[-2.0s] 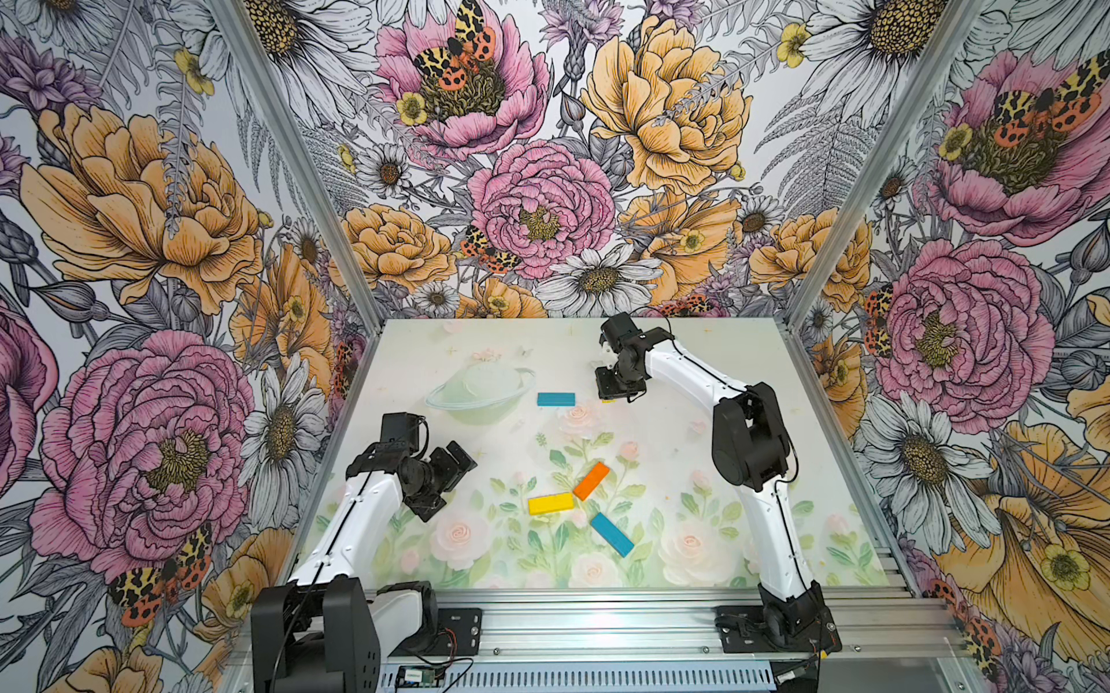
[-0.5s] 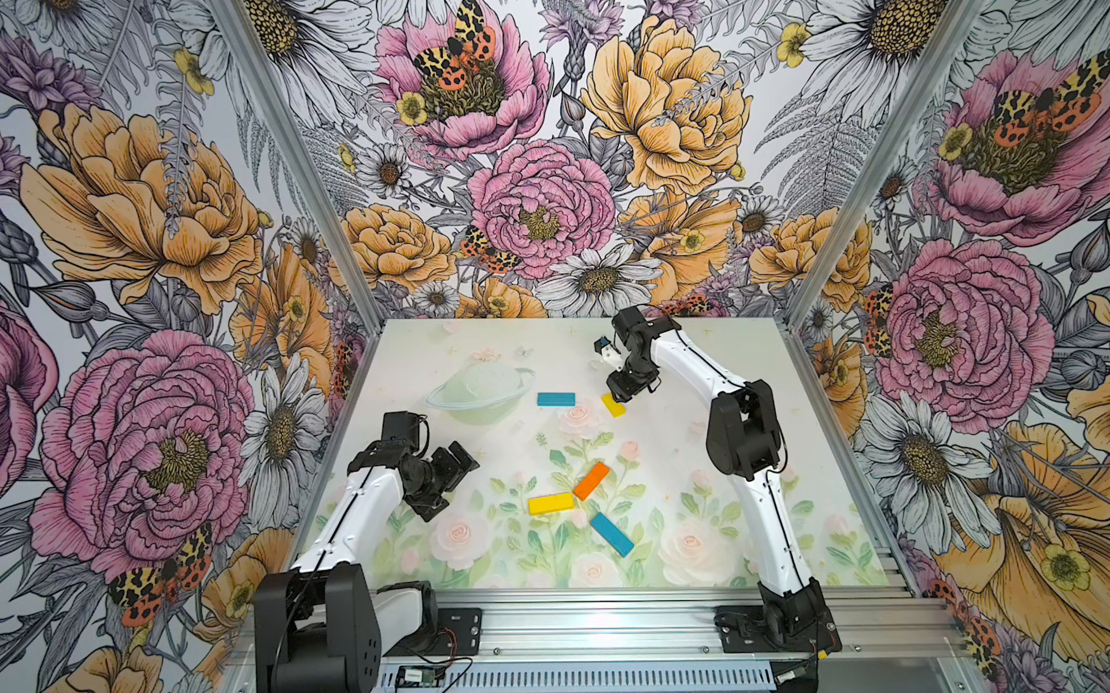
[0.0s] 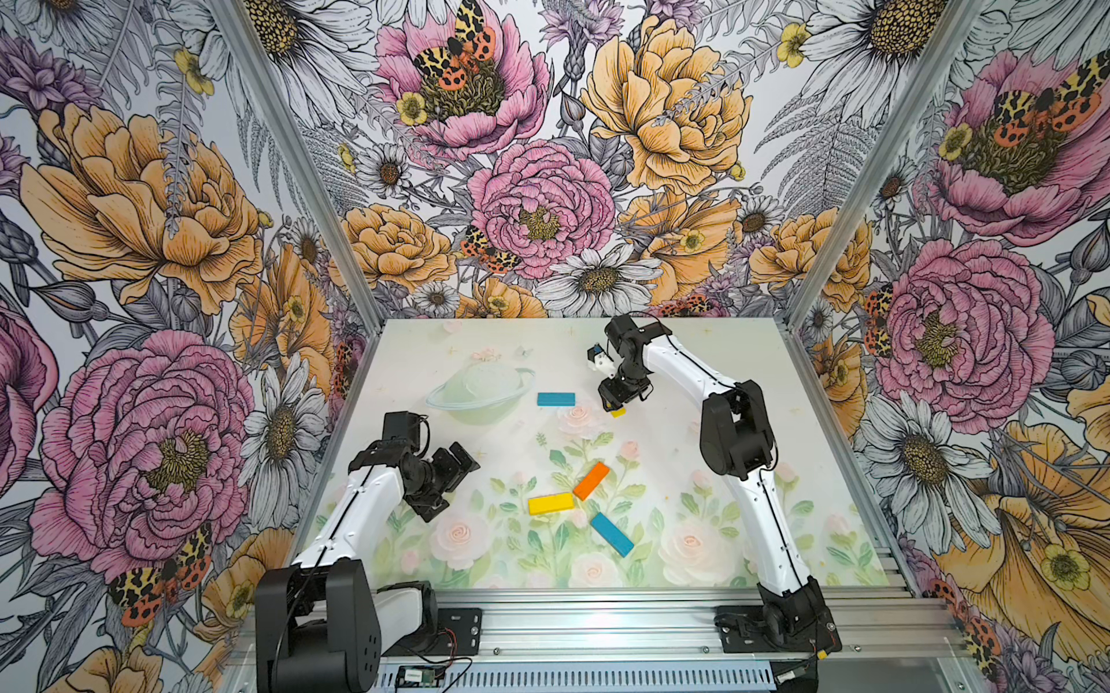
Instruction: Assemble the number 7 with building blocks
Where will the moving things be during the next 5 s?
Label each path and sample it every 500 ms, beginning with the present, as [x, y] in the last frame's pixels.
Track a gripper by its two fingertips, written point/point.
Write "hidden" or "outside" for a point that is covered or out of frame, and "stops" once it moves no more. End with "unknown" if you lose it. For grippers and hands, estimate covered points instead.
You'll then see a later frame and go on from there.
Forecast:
short yellow block: [612, 404] [614, 404] [600, 411] [600, 423] [601, 430] stops
robot's right gripper: [607, 409]/[622, 398] [610, 411]/[623, 401] [599, 419]/[607, 411] [600, 433]/[607, 423] [604, 440]/[611, 428] [576, 394]/[587, 376] [552, 398]/[563, 380] [552, 395]/[562, 375] [553, 409]/[565, 385] [556, 408]/[570, 384] [556, 413]/[569, 393]

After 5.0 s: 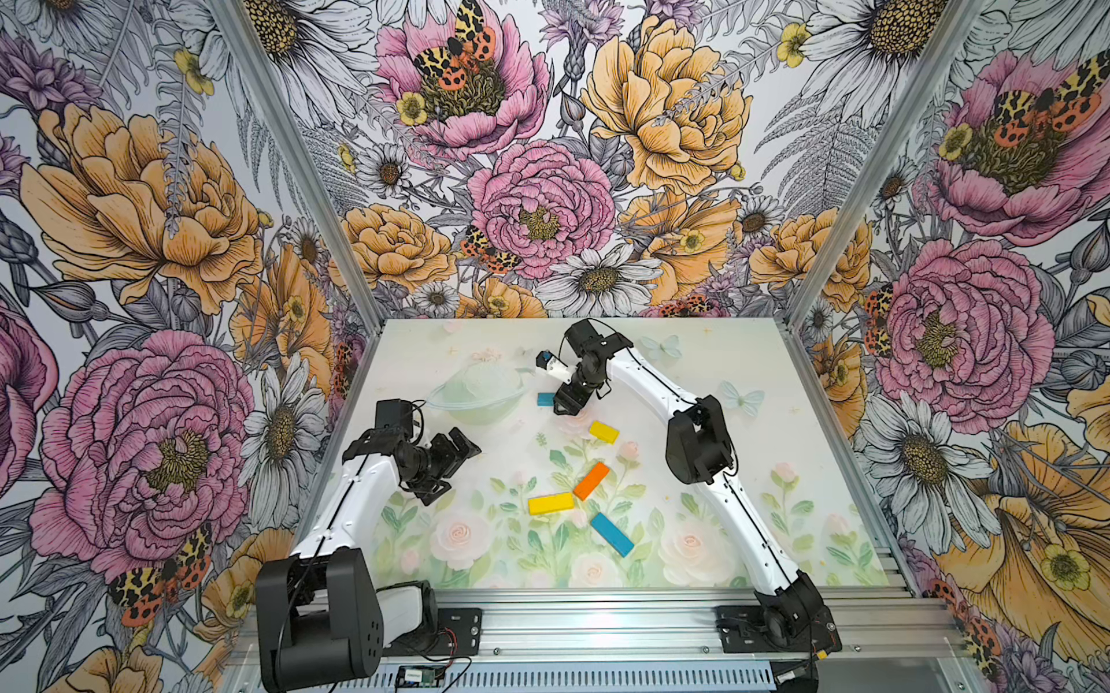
teal block: [555, 398] [555, 398] [555, 398] [555, 398] [557, 407] [553, 419] [556, 428] [552, 419] [549, 414] [550, 424] [555, 408]
robot's right gripper: [556, 413]/[569, 393] [555, 415]/[568, 393] [555, 412]/[569, 389] [557, 410]/[567, 394] [561, 414]/[567, 405] [559, 428]/[564, 419] [558, 432]/[563, 422] [561, 432]/[566, 422] [554, 421]/[560, 410] [553, 432]/[559, 421] [558, 418]/[566, 409]

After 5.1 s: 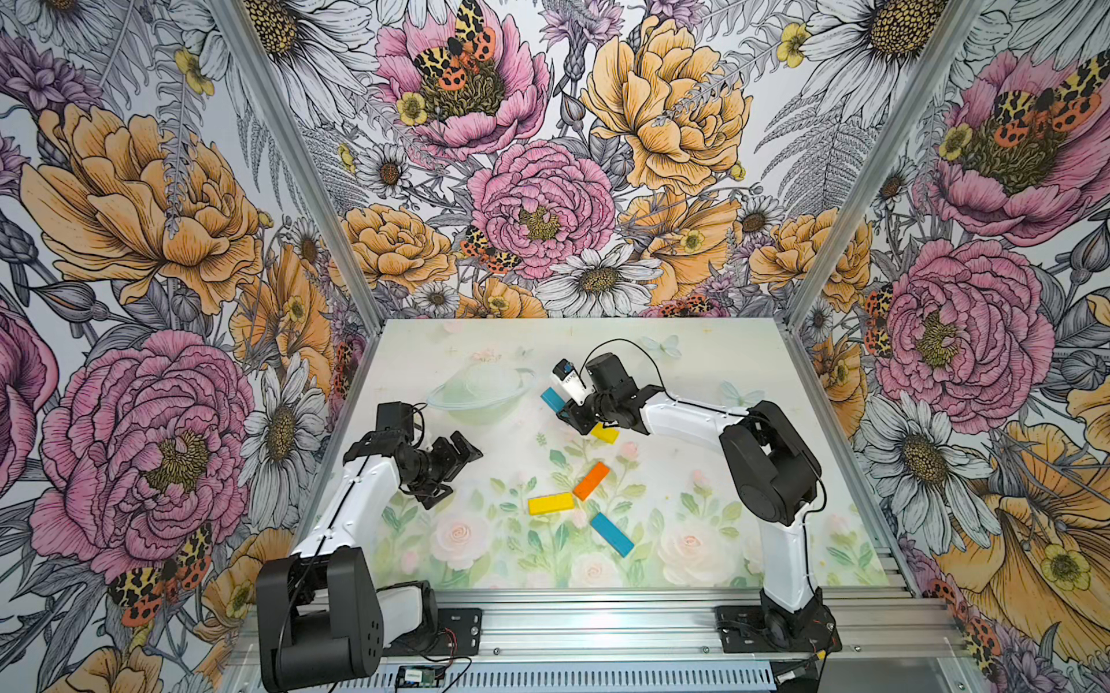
teal block: [557, 404] [539, 353] [554, 390] [557, 412] [552, 421] [556, 440] stops
robot's right gripper: [558, 415]/[566, 407] [540, 366]/[549, 357] [572, 445]/[580, 436] [539, 384]/[547, 374] [558, 430]/[562, 418] [563, 447]/[566, 436] [559, 442]/[560, 430] [558, 444]/[559, 430] [562, 444]/[565, 420] [590, 424]/[598, 404] [597, 441]/[603, 427]

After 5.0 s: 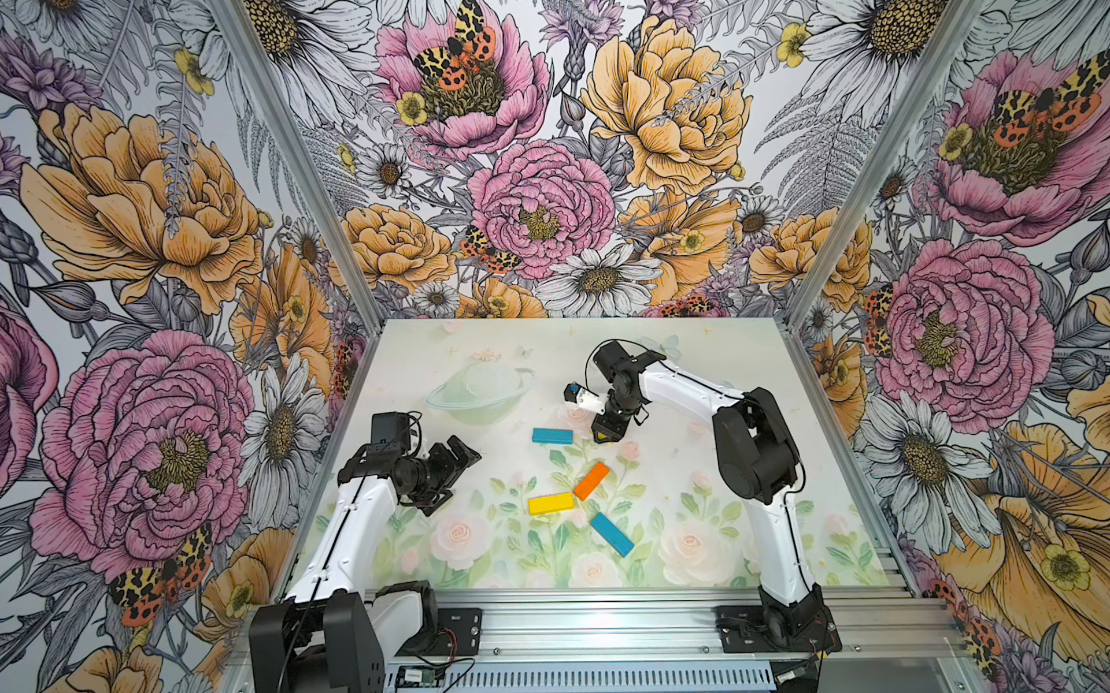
short yellow block: [602, 431] [602, 431] [603, 431] [605, 432] [603, 435] [594, 442] [586, 445] [586, 441] stops

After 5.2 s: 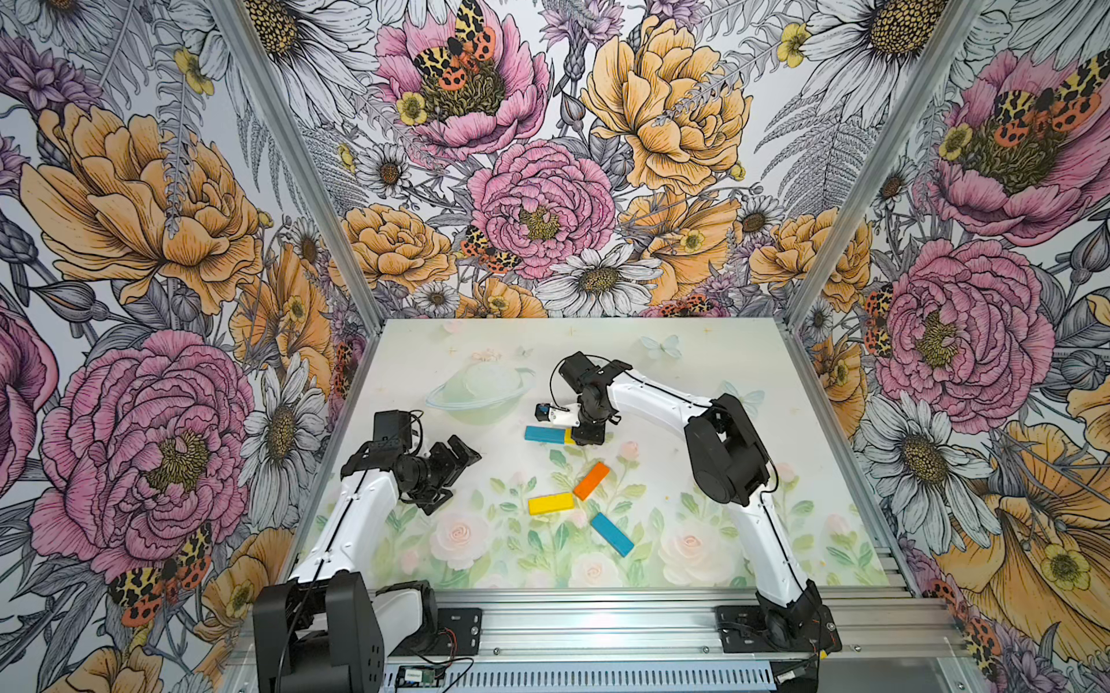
robot's right gripper: [580, 444]/[581, 431] [578, 446]/[579, 424] [574, 427]/[582, 404] [559, 464]/[580, 450] [582, 467]/[604, 467] [584, 471]/[604, 472] [587, 477]/[608, 478] [578, 474]/[595, 474] [573, 472]/[596, 472] [565, 465]/[588, 465] [574, 474]/[587, 474]

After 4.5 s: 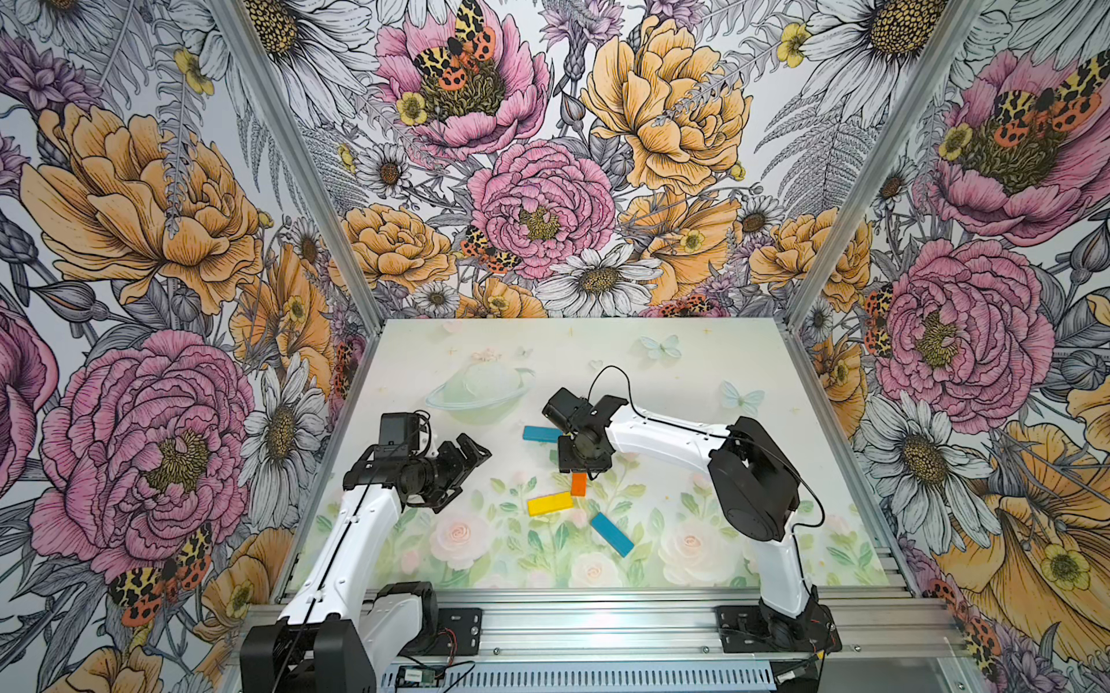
robot's left gripper: [463, 488]/[490, 454] [463, 488]/[490, 454] [463, 488]/[490, 453] [462, 487]/[489, 453] [461, 487]/[487, 452] [461, 487]/[487, 452] [459, 487]/[485, 452] [455, 486]/[480, 451] [453, 487]/[477, 451] [451, 487]/[475, 450] [445, 491]/[467, 452]
robot's right gripper: [565, 465]/[588, 465] [574, 474]/[587, 474] [578, 465]/[591, 466] [577, 463]/[590, 465] [576, 460]/[589, 462] [575, 459]/[588, 461] [564, 456]/[593, 461] [547, 450]/[577, 444] [522, 531]/[537, 500] [536, 521]/[544, 491] [546, 522]/[555, 495]

